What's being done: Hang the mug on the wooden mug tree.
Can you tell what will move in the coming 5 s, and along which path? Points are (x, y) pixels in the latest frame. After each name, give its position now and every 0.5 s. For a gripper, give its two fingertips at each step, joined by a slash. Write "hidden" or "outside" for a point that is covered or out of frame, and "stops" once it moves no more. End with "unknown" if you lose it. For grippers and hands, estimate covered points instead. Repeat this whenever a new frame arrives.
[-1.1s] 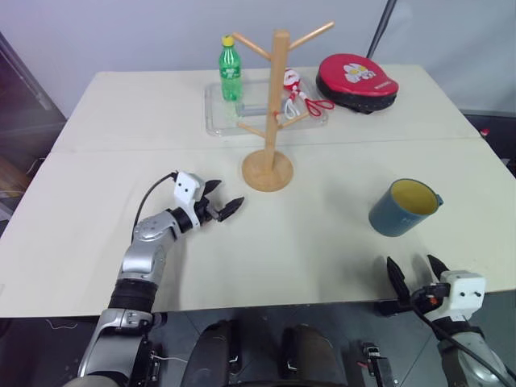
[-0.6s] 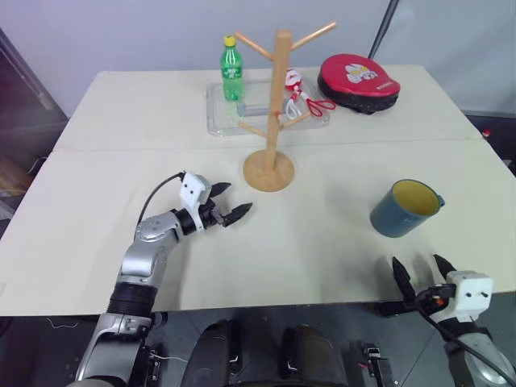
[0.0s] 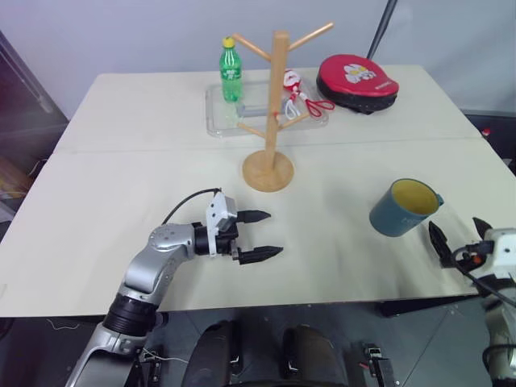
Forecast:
blue mug with yellow interior: (405, 207) (393, 202) (389, 202) (384, 201) (382, 200) (373, 199) (330, 188) (283, 166) (266, 148) (267, 140) (276, 143)
left gripper: (271, 215)/(283, 248) (268, 214)/(282, 248) (266, 213)/(280, 245) (262, 211)/(276, 244) (258, 208)/(272, 240) (252, 204)/(268, 236) (235, 189)/(253, 218) (216, 163)/(236, 192) (211, 147)/(232, 178) (212, 147)/(233, 177) (208, 148)/(231, 176)
right gripper: (430, 221)/(472, 217) (412, 206)/(449, 194) (405, 204)/(440, 192) (399, 202)/(431, 189) (399, 199)/(419, 186) (395, 191)/(400, 186) (355, 172)/(359, 166) (308, 143)/(313, 138) (289, 124)/(294, 119) (287, 118)/(296, 108) (287, 126)/(308, 103)

